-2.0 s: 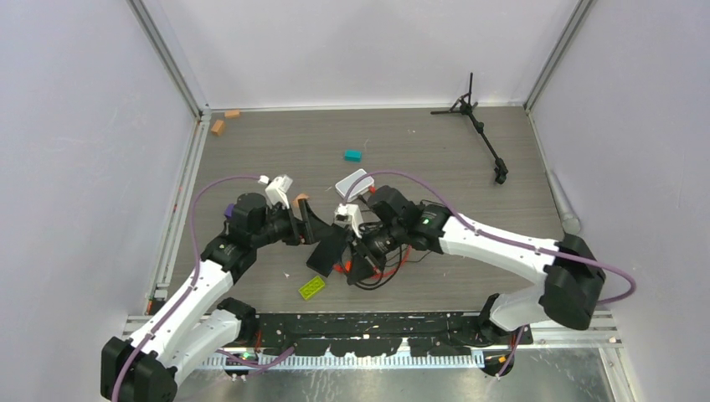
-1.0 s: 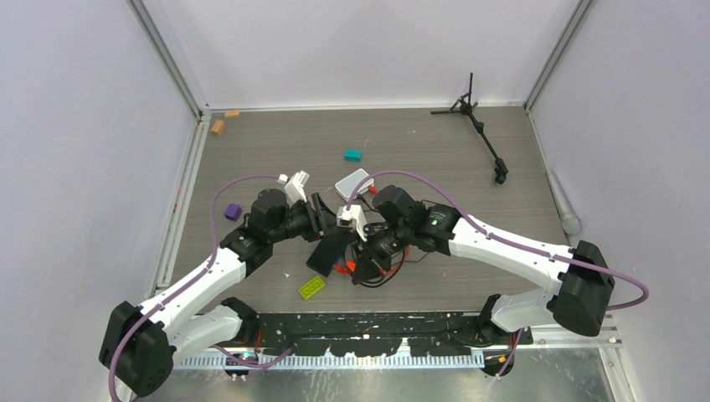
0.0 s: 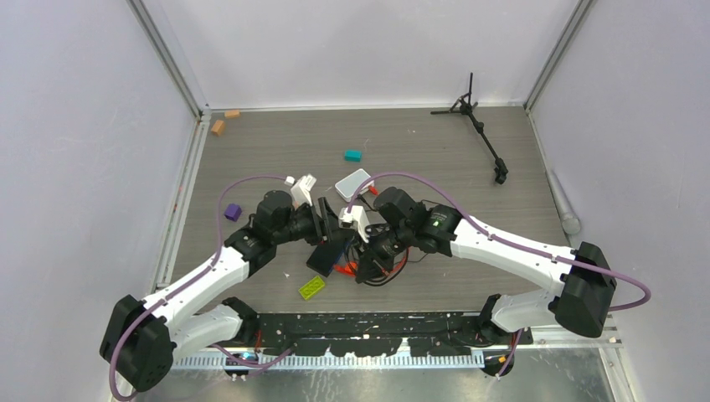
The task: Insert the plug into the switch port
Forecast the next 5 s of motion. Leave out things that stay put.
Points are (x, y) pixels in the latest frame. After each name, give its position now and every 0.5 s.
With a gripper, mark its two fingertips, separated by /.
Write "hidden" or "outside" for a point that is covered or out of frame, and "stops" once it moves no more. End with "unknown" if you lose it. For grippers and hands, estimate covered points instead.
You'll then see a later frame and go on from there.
black cable with plug: (376, 249) (377, 249) (365, 245) (364, 240) (366, 240) (372, 241) (376, 248) (377, 247) (376, 244) (373, 240) (372, 236)
robot's left gripper: (344, 233)/(354, 231) (350, 234)/(351, 234) (340, 230)/(340, 230) (324, 219)/(325, 219) (323, 219)/(324, 219) (322, 214)/(335, 217) (336, 214)/(346, 227) (344, 226)/(350, 236) (351, 233)/(351, 234) (336, 223)/(338, 223) (330, 225)/(332, 224)
robot's right gripper: (358, 279)/(358, 279) (359, 279)/(359, 279) (365, 262)/(377, 248) (325, 245)/(338, 233) (319, 238)/(328, 232) (348, 245)/(348, 245) (363, 276)/(363, 276) (360, 266)/(360, 266) (358, 264)/(361, 256) (342, 241)/(352, 225) (327, 234)/(334, 223)

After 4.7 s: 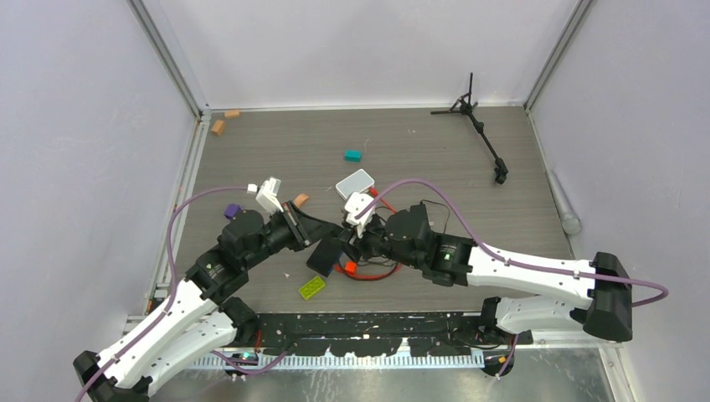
robot's left gripper: (331, 224)/(333, 224) (328, 224)/(330, 223) (315, 212)/(332, 221) (333, 224)/(335, 267) (347, 249)/(338, 292) (326, 210)/(336, 225) (320, 203)/(327, 210) (338, 206)/(341, 210) (339, 209)/(340, 210) (343, 226)/(344, 228) (346, 247)/(346, 250)
robot's right gripper: (332, 240)/(341, 224) (331, 228)/(331, 228) (352, 234)/(352, 234) (368, 274)/(368, 273) (365, 280)/(365, 280) (380, 224)/(381, 223) (350, 227)/(350, 226) (349, 220)/(349, 219) (336, 232)/(354, 209) (348, 245)/(356, 224) (348, 270)/(347, 250)

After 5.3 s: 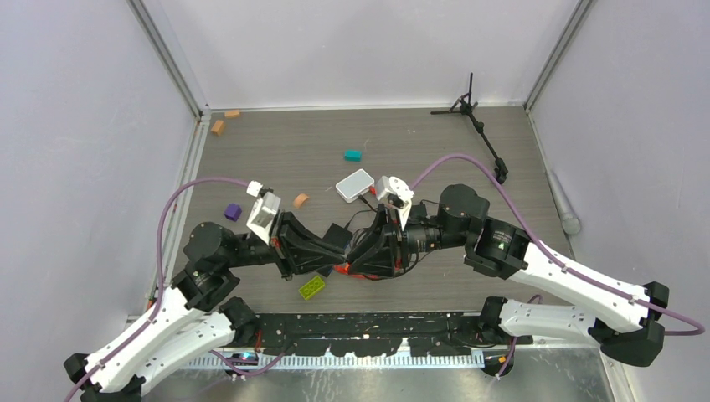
black cable with plug: (383, 244) (385, 242) (386, 245) (383, 253) (384, 243) (391, 226) (393, 230) (387, 238) (384, 242) (386, 239) (389, 234)
robot's left gripper: (346, 252)/(345, 255) (337, 230)/(337, 265) (326, 215)/(334, 226) (343, 244)/(343, 258) (324, 221)/(337, 235) (300, 225)/(321, 227) (302, 228)/(318, 225) (301, 222)/(317, 222) (294, 226)/(312, 226) (293, 227)/(312, 226) (305, 228)/(320, 229)
robot's right gripper: (348, 268)/(347, 256) (351, 253)/(351, 252) (351, 279)/(351, 278) (327, 295)/(327, 294) (336, 262)/(336, 261) (381, 223)/(381, 223) (362, 252)/(362, 252) (349, 263)/(350, 262) (340, 266)/(340, 266) (375, 262)/(375, 262) (352, 256)/(352, 256)

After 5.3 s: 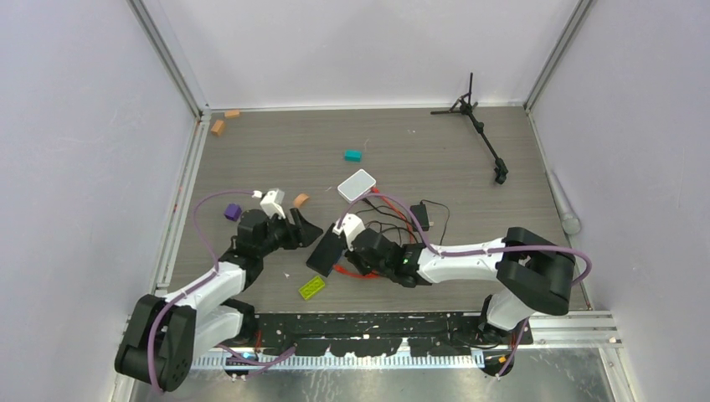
robot's left gripper: (307, 230)/(321, 229) (311, 237)/(324, 233) (323, 232)/(335, 229) (325, 230)/(336, 227) stops
robot's right gripper: (351, 256)/(352, 256) (356, 255)/(356, 255) (357, 252)/(357, 252) (363, 247)/(363, 247) (359, 255)/(359, 255) (354, 254)/(355, 253) stops

